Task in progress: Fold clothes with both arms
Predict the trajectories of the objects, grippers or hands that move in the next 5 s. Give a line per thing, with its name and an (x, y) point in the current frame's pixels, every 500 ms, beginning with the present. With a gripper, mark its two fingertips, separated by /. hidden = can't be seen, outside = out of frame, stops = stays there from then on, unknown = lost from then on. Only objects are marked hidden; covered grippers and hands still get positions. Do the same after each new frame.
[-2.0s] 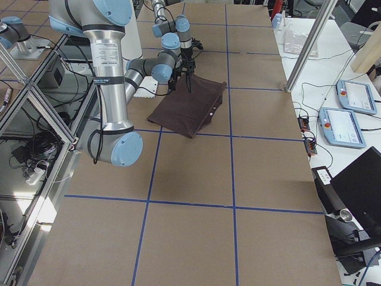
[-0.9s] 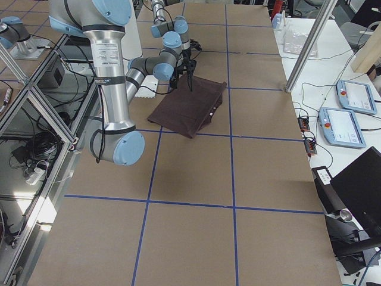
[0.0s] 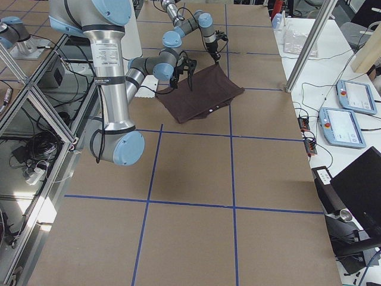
dark brown shirt: (201, 94) (208, 92) (215, 90) (221, 89) stops
robot's left gripper: (218, 64)/(218, 64) (239, 65)/(239, 65) (252, 70)/(252, 70) (254, 66)/(256, 70) (251, 57)/(255, 63) (244, 46)/(248, 52) (237, 43)/(240, 49) (234, 42)/(237, 48) stops
robot's right gripper: (181, 75)/(176, 88) (181, 75)/(176, 88) (182, 73)/(177, 86) (187, 72)/(182, 85) (195, 78)/(191, 91) (196, 80)/(193, 92) (193, 84)/(191, 94) (191, 91)/(189, 99) (188, 94)/(187, 102) (188, 97)/(187, 104) (188, 99)/(188, 106)

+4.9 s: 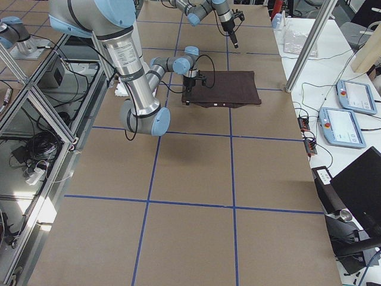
robot's left gripper: (234, 43)/(237, 48) (234, 43)/(236, 49) (233, 43)/(236, 49) (223, 50)/(226, 56) (199, 61)/(203, 66) (189, 66)/(193, 72) (185, 68)/(189, 73) (184, 70)/(187, 74) (185, 72)/(186, 73) stops
robot's right gripper: (188, 99)/(187, 105) (191, 104)/(191, 110) (192, 110)/(193, 117) (202, 93)/(203, 102) (205, 81)/(206, 93) (205, 79)/(206, 90) (205, 78)/(206, 90) (205, 78)/(205, 90) (205, 79)/(205, 90) (204, 79)/(203, 91) (199, 81)/(192, 91)

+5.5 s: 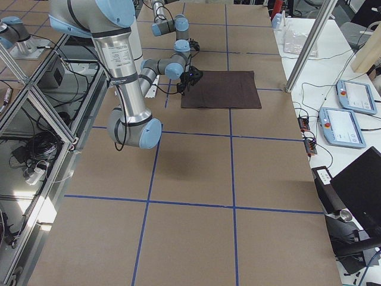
robot's right gripper: (190, 87)/(181, 96) (188, 93)/(179, 100) (189, 96)/(180, 103) (188, 97)/(179, 104) (188, 98)/(179, 105) (187, 99)/(179, 105) (187, 99)/(180, 105) (187, 99)/(180, 104) (187, 99)/(182, 103) (185, 100)/(185, 100) (186, 96)/(186, 96)

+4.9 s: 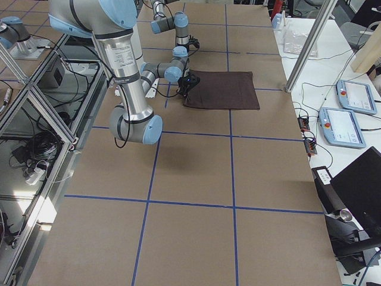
dark brown shirt: (220, 91) (213, 87) (206, 85) (211, 84) (216, 84) (218, 84) stops
robot's left gripper: (185, 70)/(185, 70) (179, 60)/(179, 60) (172, 57)/(172, 57) (187, 52)/(187, 52) (204, 56)/(204, 56) (219, 59)/(219, 59) (243, 57)/(246, 59) (247, 46)/(251, 52) (240, 23)/(240, 29) outside outside
robot's right gripper: (186, 98)/(186, 98) (182, 90)/(181, 90) (176, 82)/(176, 83) (197, 81)/(197, 81) (214, 82)/(214, 82) (223, 85)/(223, 85) (247, 88)/(242, 94) (257, 88)/(251, 98) (259, 113)/(257, 128) (240, 160)/(243, 179) (228, 179)/(231, 200)

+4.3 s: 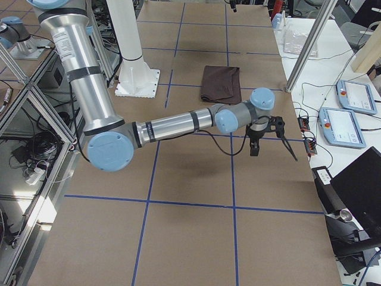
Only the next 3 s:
robot's left gripper: (237, 2)/(235, 10) outside outside outside outside/(212, 0) stops
robot's right gripper: (249, 142)/(251, 160) (228, 175)/(231, 196) (226, 178)/(229, 199) (218, 175)/(220, 196) (213, 182)/(214, 203) (211, 188)/(210, 210) (210, 189)/(209, 211)

